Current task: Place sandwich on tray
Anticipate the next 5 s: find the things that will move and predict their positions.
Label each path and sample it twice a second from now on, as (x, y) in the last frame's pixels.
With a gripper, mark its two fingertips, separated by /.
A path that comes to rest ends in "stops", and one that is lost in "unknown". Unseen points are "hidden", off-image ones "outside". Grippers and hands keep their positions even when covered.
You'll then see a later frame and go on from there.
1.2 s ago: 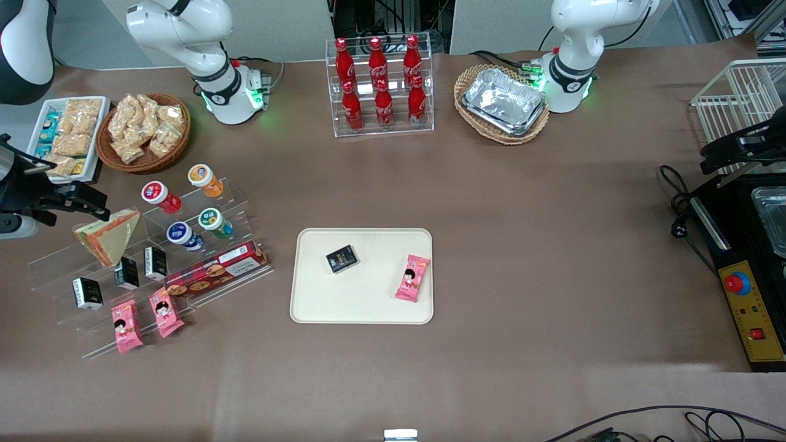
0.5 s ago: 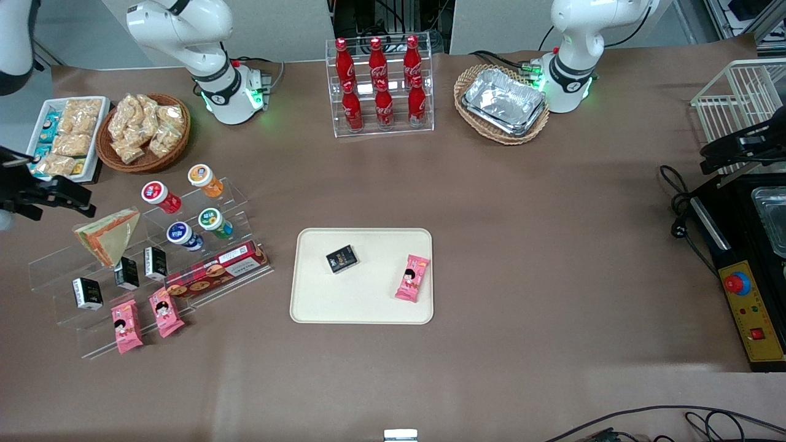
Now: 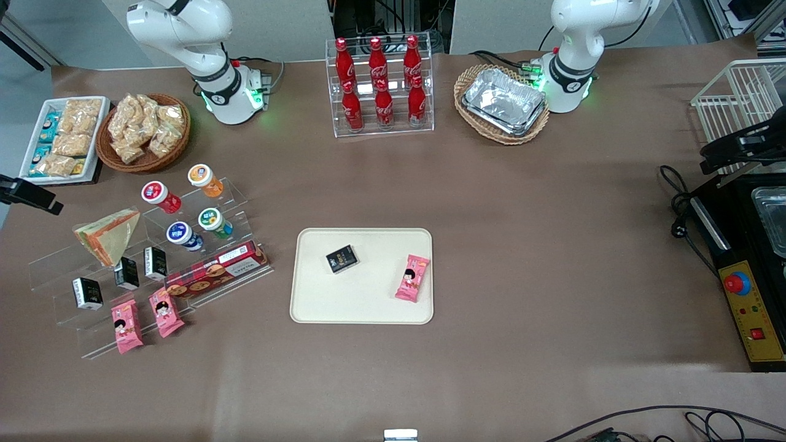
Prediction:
wrapped triangular sandwich: (109, 235) (109, 235) (109, 235) (109, 235) (109, 236) (108, 237) (108, 227) (117, 216) (213, 228) (309, 241) (338, 269)
black two-finger gripper: (59, 212)/(61, 205) (74, 219)/(76, 211) (88, 226)/(91, 218) (102, 232)/(106, 224) (103, 235)/(107, 225) (104, 237)/(108, 226) (102, 229)/(106, 216) (108, 218)/(112, 205) (203, 235)/(204, 221) (298, 253)/(295, 236) (328, 281)/(327, 263)

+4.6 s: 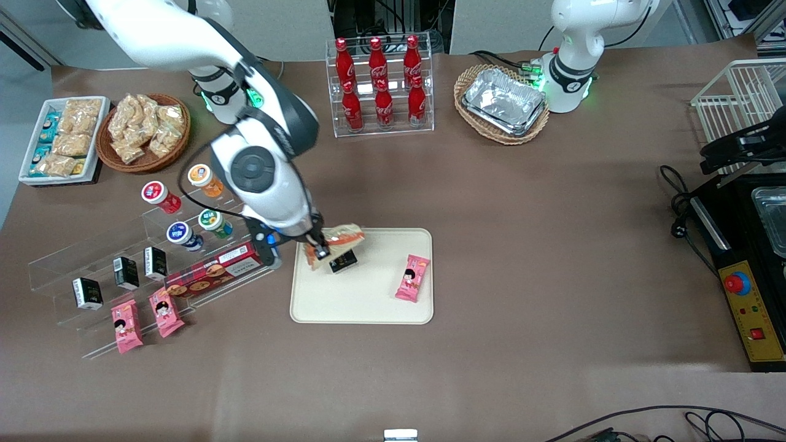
wrapped triangular sandwich: (334, 244) (340, 278) (345, 298) (351, 306) stops
black two-finger gripper: (323, 258)/(319, 241) (330, 289)/(330, 272) (332, 308)/(335, 290) (336, 315)/(339, 298) (338, 322)/(343, 300) (334, 325)/(338, 300) (304, 317)/(306, 294) (238, 306)/(241, 293) (175, 281)/(182, 267) (131, 232)/(136, 217) (104, 194)/(106, 178)

